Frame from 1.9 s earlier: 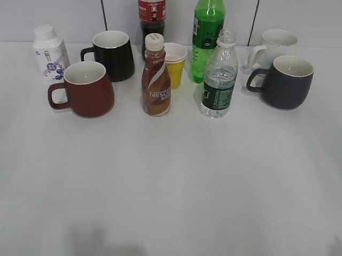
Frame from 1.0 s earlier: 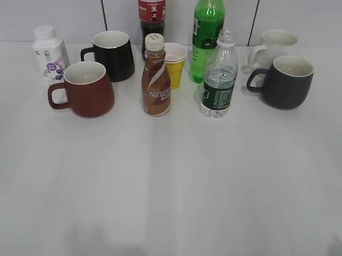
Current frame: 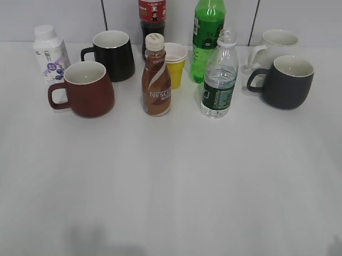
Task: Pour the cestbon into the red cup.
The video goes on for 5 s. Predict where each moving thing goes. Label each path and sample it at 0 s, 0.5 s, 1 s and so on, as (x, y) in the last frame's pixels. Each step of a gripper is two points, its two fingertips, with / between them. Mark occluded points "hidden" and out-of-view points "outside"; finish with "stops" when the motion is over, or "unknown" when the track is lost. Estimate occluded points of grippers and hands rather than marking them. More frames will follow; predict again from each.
red mug: (85, 90) (85, 90) (85, 90) (85, 90) (85, 90) (85, 90) (85, 90) (86, 89) (86, 88) (89, 88) (69, 71)
robot's left gripper: outside outside outside outside outside (26, 98)/(40, 100) (39, 96)/(54, 98) (51, 93)/(64, 95) (59, 85)/(68, 86) (66, 84)/(69, 84) (43, 62)/(46, 63)
robot's right gripper: outside outside outside outside outside (307, 39)/(334, 31) (292, 37)/(319, 29) (292, 37)/(319, 29) (292, 37)/(318, 29) (257, 62)/(280, 52) (215, 99)/(239, 88)

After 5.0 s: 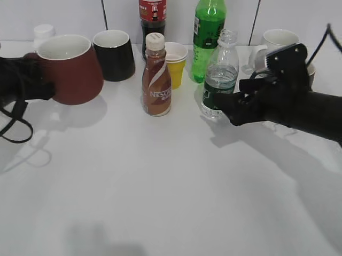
red mug: (67, 70) (82, 83) (114, 111) (151, 145) (165, 135) (167, 120) (167, 116) (172, 119) (175, 123) (177, 125) (178, 126)
clear water bottle with green label: (221, 76) (221, 73) (225, 67) (223, 56) (220, 55) (218, 50) (216, 49) (215, 55) (215, 59) stops
robot's left gripper: (41, 60)/(44, 61) (40, 57)/(43, 58) (96, 82)/(99, 85) (133, 114)/(136, 116) (148, 105)/(151, 107) (141, 94)/(144, 96) (147, 88)/(150, 90) (153, 91)/(156, 93) (159, 95)/(161, 97) stops
robot's right gripper: (214, 99)/(238, 88) (204, 87)/(225, 79) (204, 85)/(221, 78) (204, 79)/(219, 60) (203, 87)/(212, 62) (208, 72)/(218, 46) (208, 58)/(214, 30) (206, 65)/(208, 37) (207, 65)/(206, 37) stops

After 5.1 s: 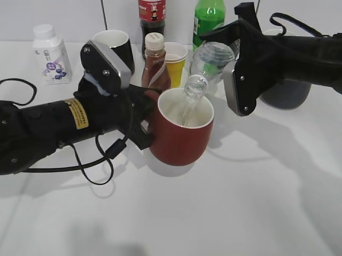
red mug: (178, 126) (179, 136) (180, 137) (180, 137) (180, 136) (178, 127) (168, 109) (106, 72) (68, 73) (81, 82) (87, 83)
clear water bottle with green label: (215, 61) (215, 62) (215, 63) (215, 62) (213, 56) (213, 51) (219, 40) (235, 10) (244, 33) (245, 40) (246, 41)
robot's left gripper: (161, 95)/(163, 98) (163, 104)/(165, 106) (165, 103)/(167, 105) (165, 103)/(168, 106) (165, 103)/(167, 105) (162, 96)/(164, 99) (156, 81)/(159, 83) (80, 48)/(84, 50) (41, 65)/(45, 65) (64, 73)/(67, 73) (64, 77)/(70, 77)
robot's right gripper: (208, 63)/(203, 37) (209, 62)/(203, 36) (209, 62)/(203, 36) (209, 61)/(203, 36) (207, 54)/(202, 29) (204, 56)/(204, 27) (198, 56)/(209, 28) (214, 22)/(235, 7) (222, 46)/(243, 38) (224, 52)/(245, 46) (225, 55)/(246, 48)

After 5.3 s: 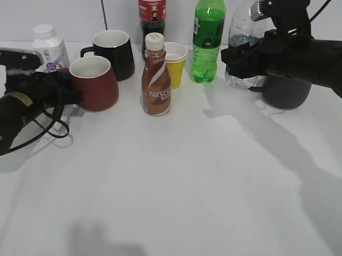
clear water bottle with green label: (246, 42) (233, 55) (225, 69) (225, 72) stops
robot's left gripper: (60, 76)/(74, 78) (40, 78)/(56, 80) (14, 80)/(32, 81) outside outside outside outside outside outside outside outside
robot's right gripper: (225, 55)/(246, 49) (214, 71)/(233, 65) (203, 84)/(221, 78) (206, 80)/(230, 71) (221, 84)/(246, 75) (265, 127)/(295, 117) (338, 172)/outside outside outside outside outside

